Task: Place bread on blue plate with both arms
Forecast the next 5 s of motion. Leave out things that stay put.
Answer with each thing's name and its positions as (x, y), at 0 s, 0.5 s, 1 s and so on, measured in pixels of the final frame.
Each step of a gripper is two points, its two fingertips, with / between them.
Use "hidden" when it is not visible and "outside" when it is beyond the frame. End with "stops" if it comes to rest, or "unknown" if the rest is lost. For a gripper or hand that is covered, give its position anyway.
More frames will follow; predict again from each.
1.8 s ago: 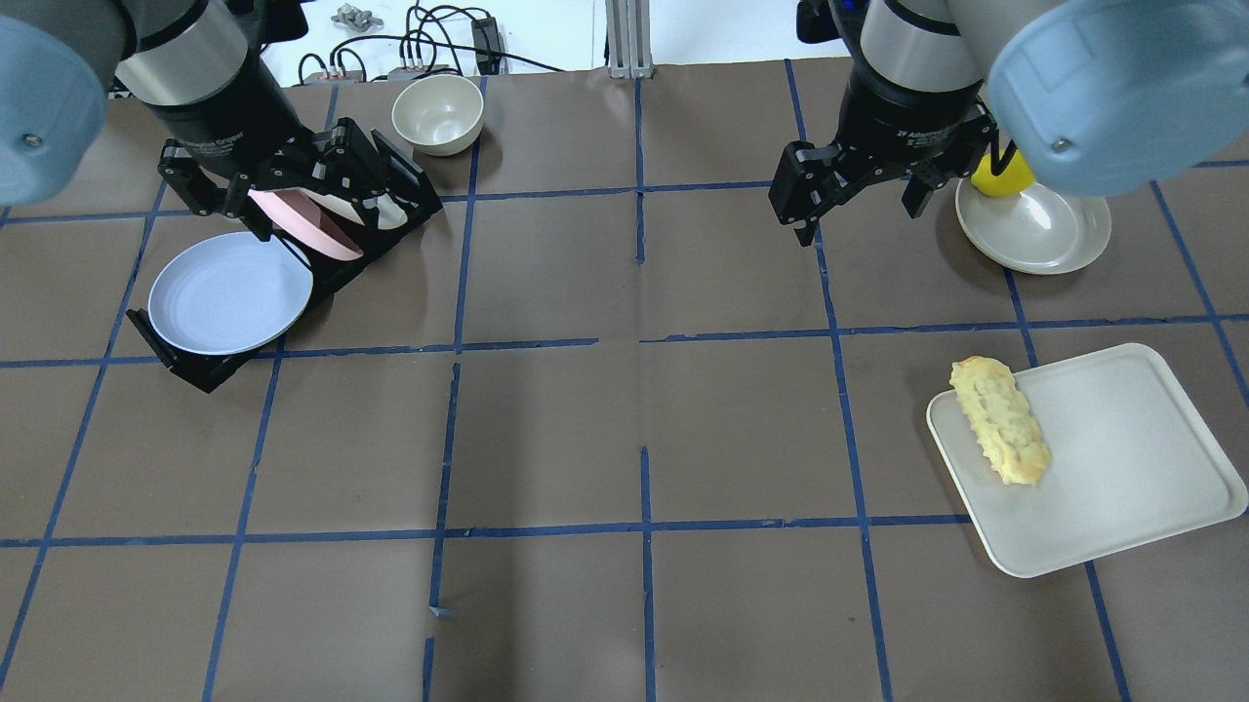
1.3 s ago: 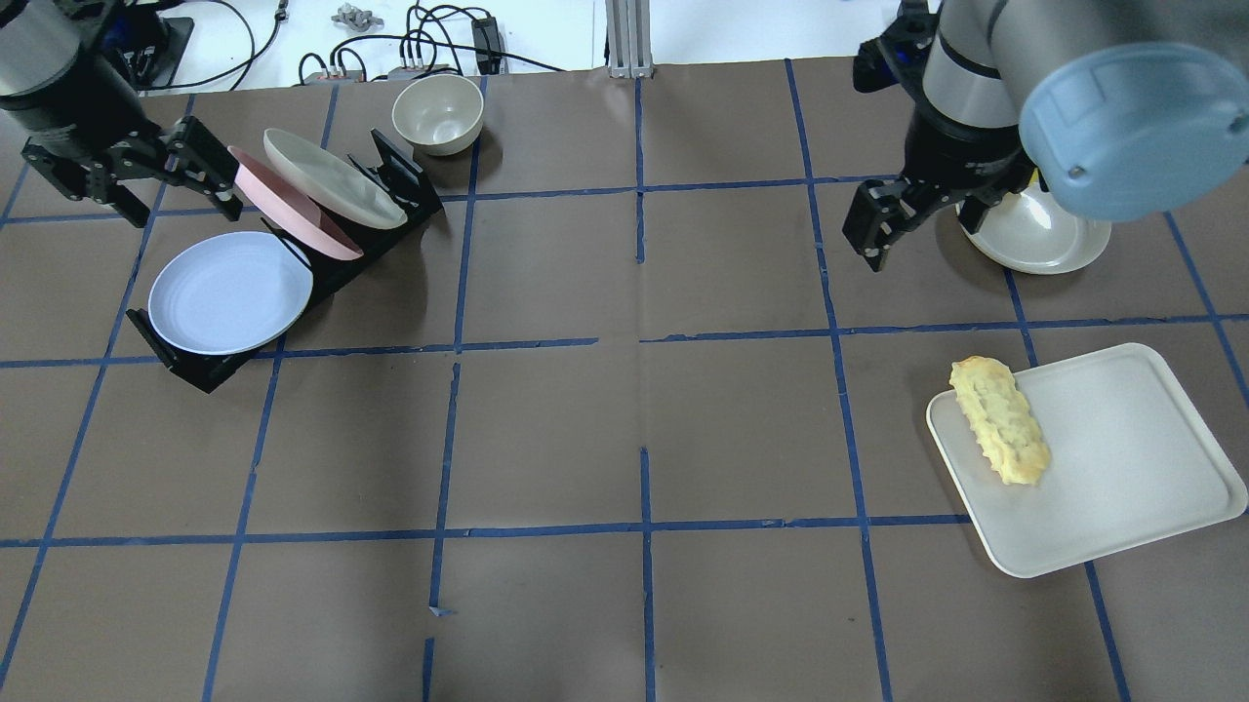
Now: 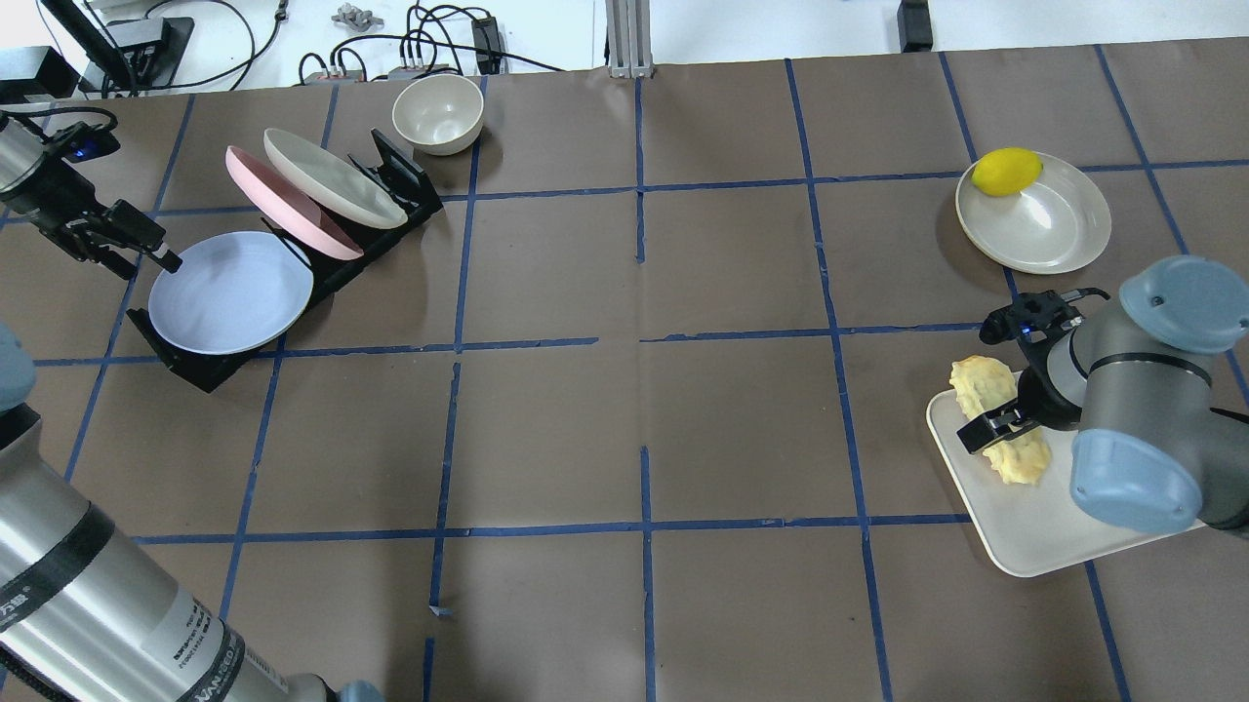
blue plate: (230, 293) (230, 293) (227, 292) (222, 291) (216, 295) (208, 302) (314, 298) (484, 290) (594, 294) (644, 303) (655, 310)
long yellow bread: (1001, 419) (998, 416) (962, 360) (921, 297) (893, 277) (874, 283) (867, 286) (868, 288) (867, 290) (864, 292) (804, 282)
robot's left gripper: (133, 273)/(176, 266) (173, 290)/(207, 281) (188, 290)/(198, 287) (175, 278)/(180, 276) (155, 274)/(160, 272) (124, 275)/(129, 274) (238, 295)/(245, 293) (425, 278)/(433, 276) (540, 281)/(547, 279) (580, 293)/(587, 291) (548, 279)/(583, 267)
robot's right gripper: (972, 440)/(1037, 414) (977, 433)/(1015, 419) (1023, 380)/(1033, 377) (960, 289)/(970, 288) (865, 278)/(877, 277) (859, 280)/(871, 279) (862, 284)/(874, 282) (862, 286)/(874, 285) (860, 289)/(872, 287) (856, 293)/(868, 291) (802, 280)/(813, 278)

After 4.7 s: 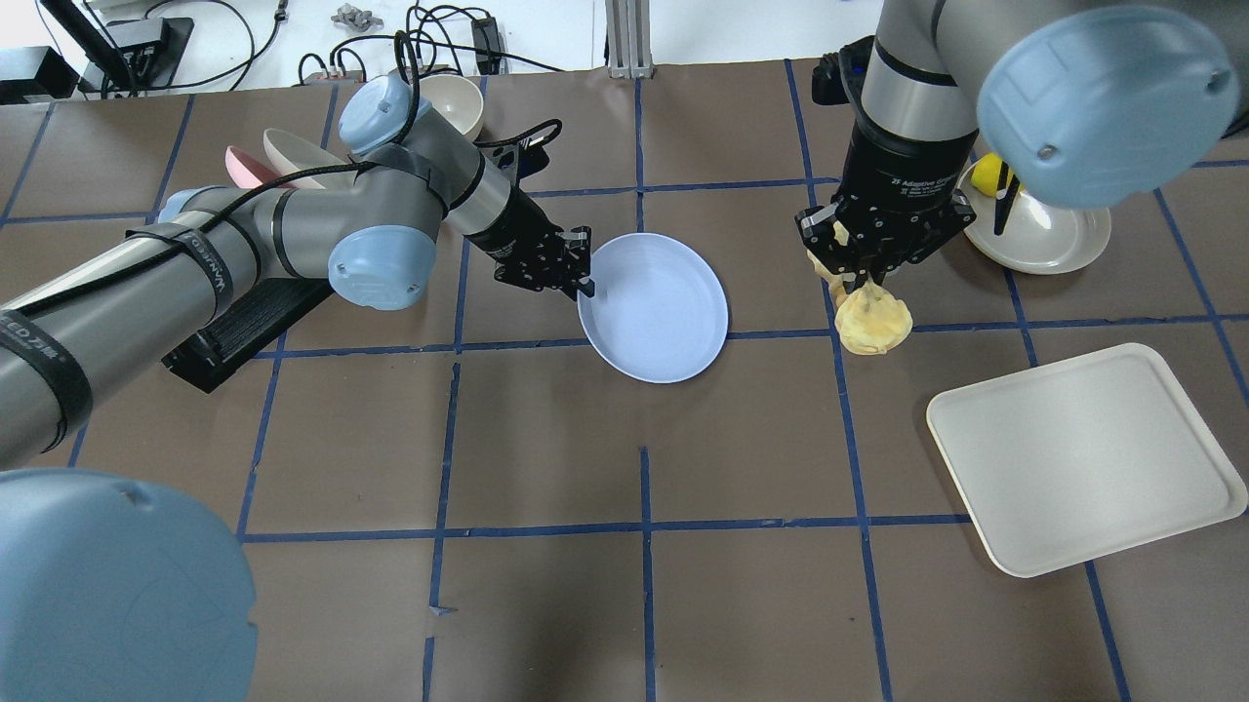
long yellow bread: (863, 293) (778, 277) (695, 269) (663, 289) (670, 293) stops
robot's left gripper: (581, 292)/(591, 289) (512, 274)/(566, 258) (408, 269)/(484, 254) (374, 250)/(460, 242) (375, 238)/(463, 232) (370, 233)/(459, 227) (271, 224)/(366, 212) (228, 235)/(329, 222) (249, 229)/(348, 220) (253, 233)/(352, 225) (252, 237)/(352, 229)
robot's right gripper: (852, 293)/(864, 291) (771, 270)/(781, 269) (688, 249)/(696, 248) (646, 284)/(671, 280) (637, 271)/(701, 262) (691, 224)/(765, 212) (818, 196)/(904, 186) (857, 197)/(955, 186) (854, 264)/(953, 251) (854, 273)/(953, 259) (852, 275)/(950, 262)

